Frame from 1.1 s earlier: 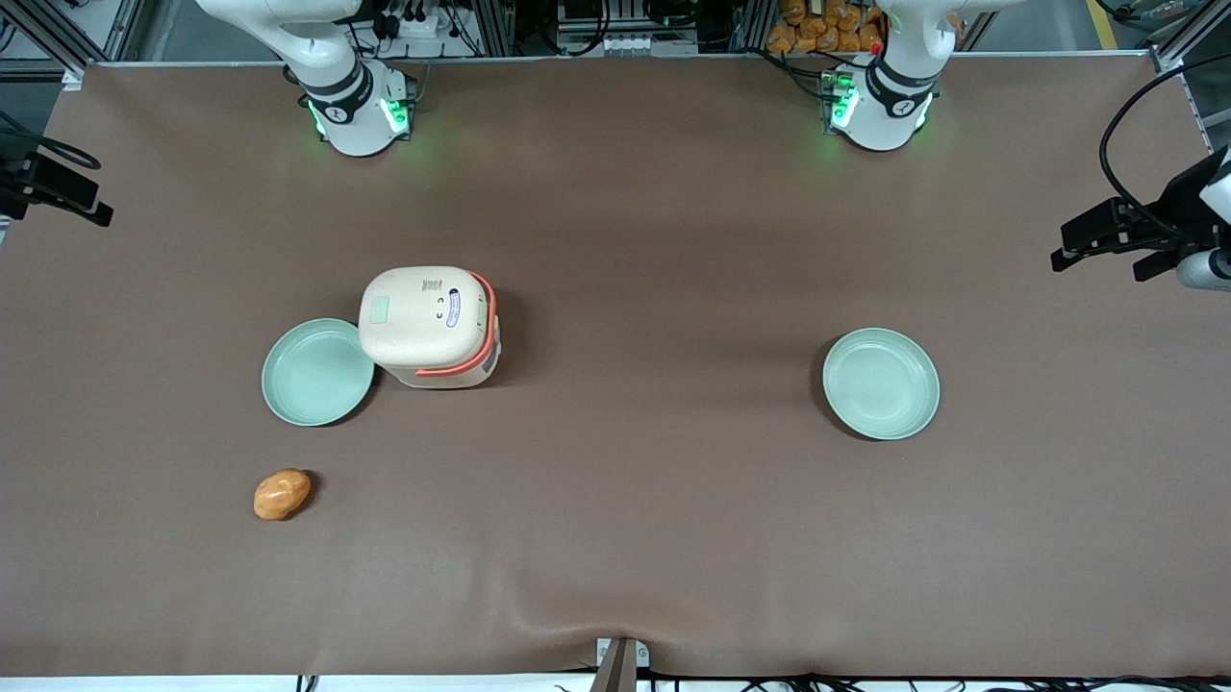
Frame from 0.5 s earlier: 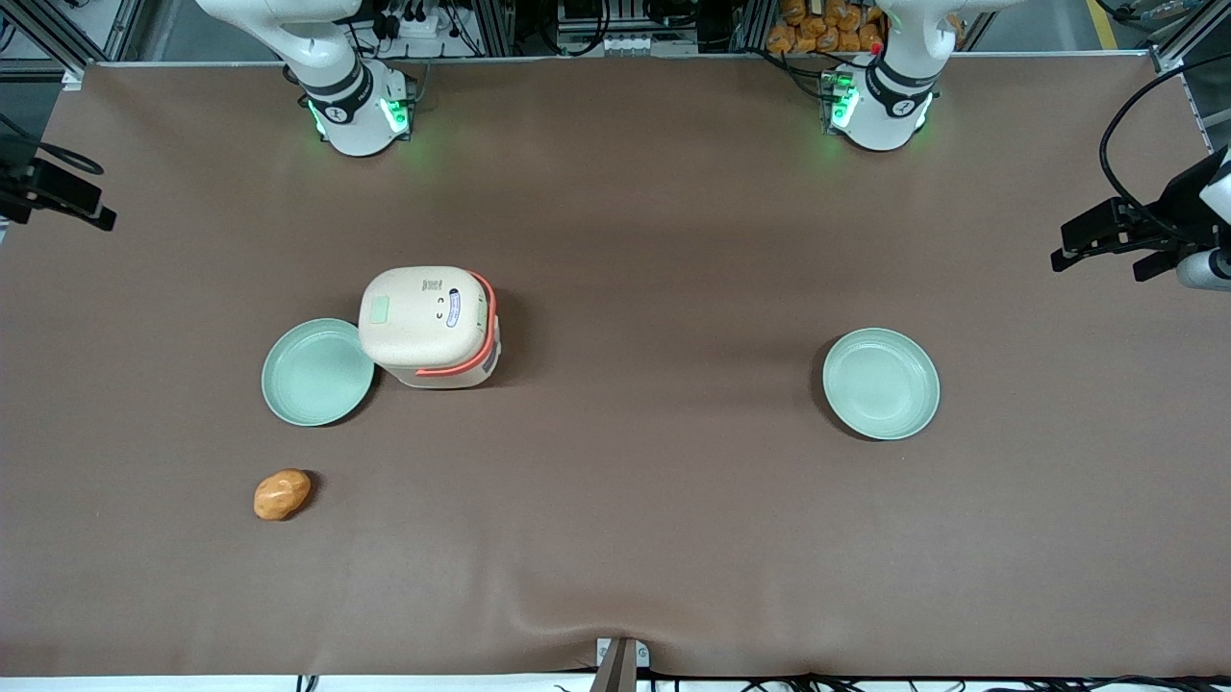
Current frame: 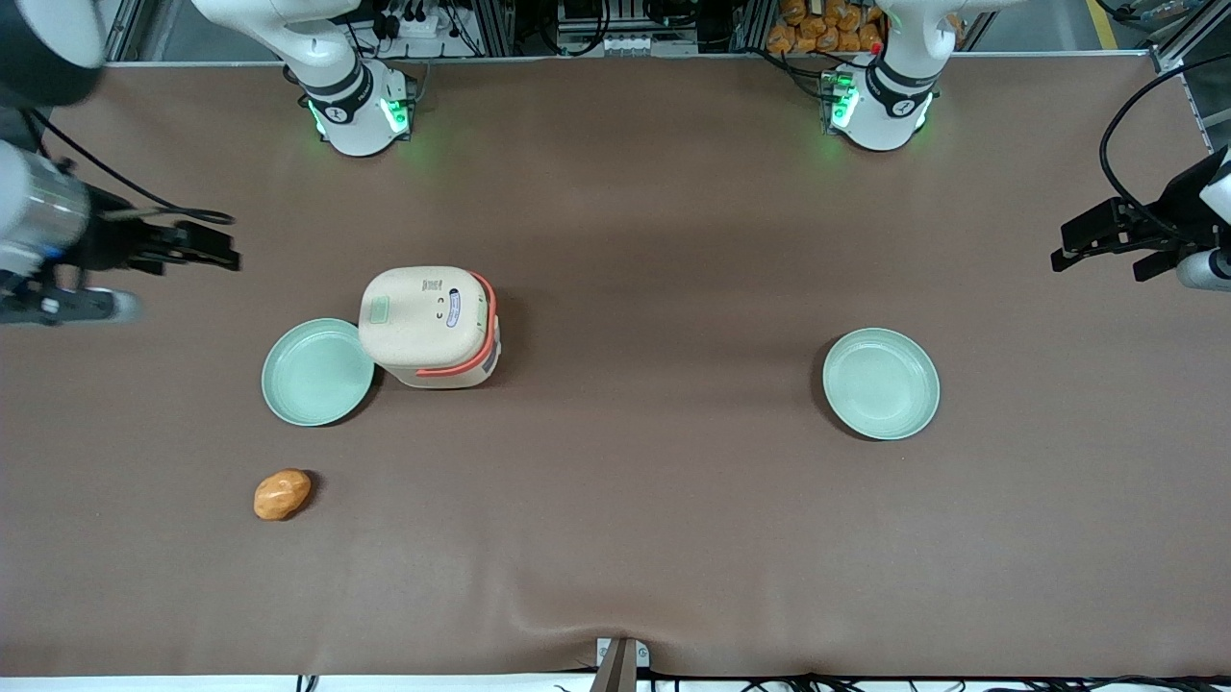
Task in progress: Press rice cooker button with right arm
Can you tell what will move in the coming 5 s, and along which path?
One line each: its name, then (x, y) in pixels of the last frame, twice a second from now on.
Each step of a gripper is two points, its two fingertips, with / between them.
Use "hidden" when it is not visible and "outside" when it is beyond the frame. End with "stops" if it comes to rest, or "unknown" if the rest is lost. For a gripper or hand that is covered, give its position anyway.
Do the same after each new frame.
gripper: (170, 269)/(240, 264) (266, 287)/(327, 282) (342, 278)/(352, 277) (370, 298)/(371, 298) (376, 307)/(376, 307) (378, 306)/(378, 306) (379, 308)/(379, 308) (377, 307)/(378, 307) (357, 296)/(358, 296) (225, 299)/(255, 296) (110, 260)/(181, 258)

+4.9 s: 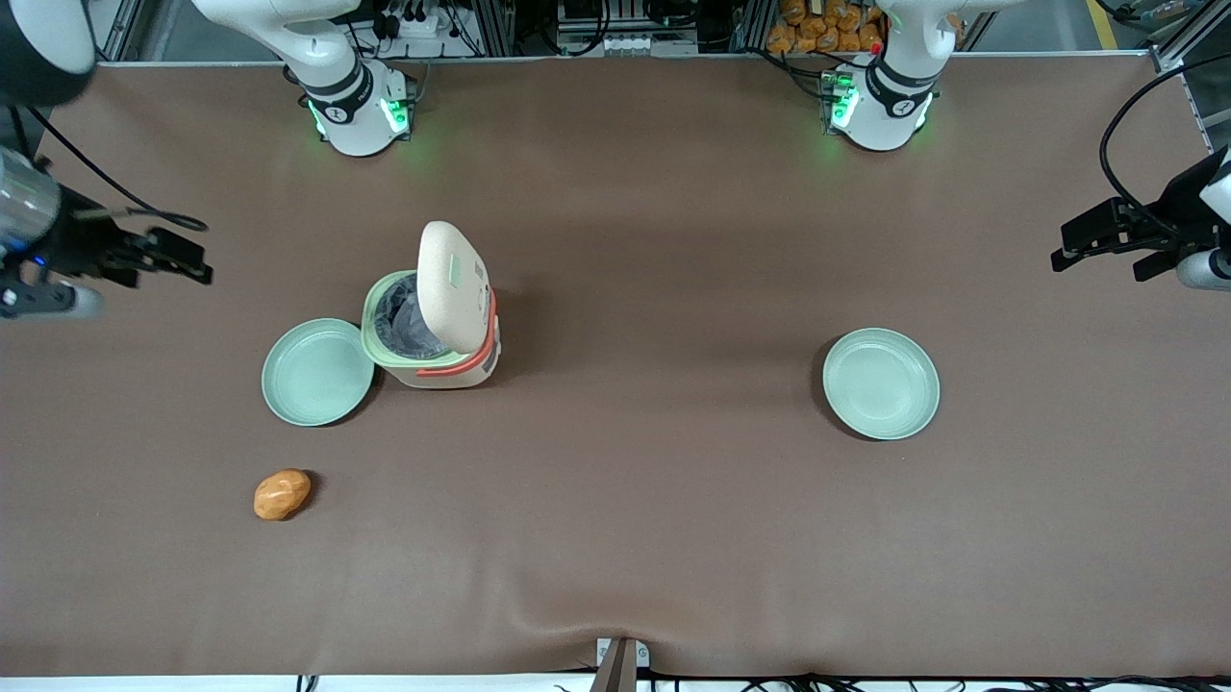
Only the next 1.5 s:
gripper: (139, 280)/(206, 277) (71, 212)/(145, 212) (35, 216)/(112, 218) (40, 218)/(118, 219)

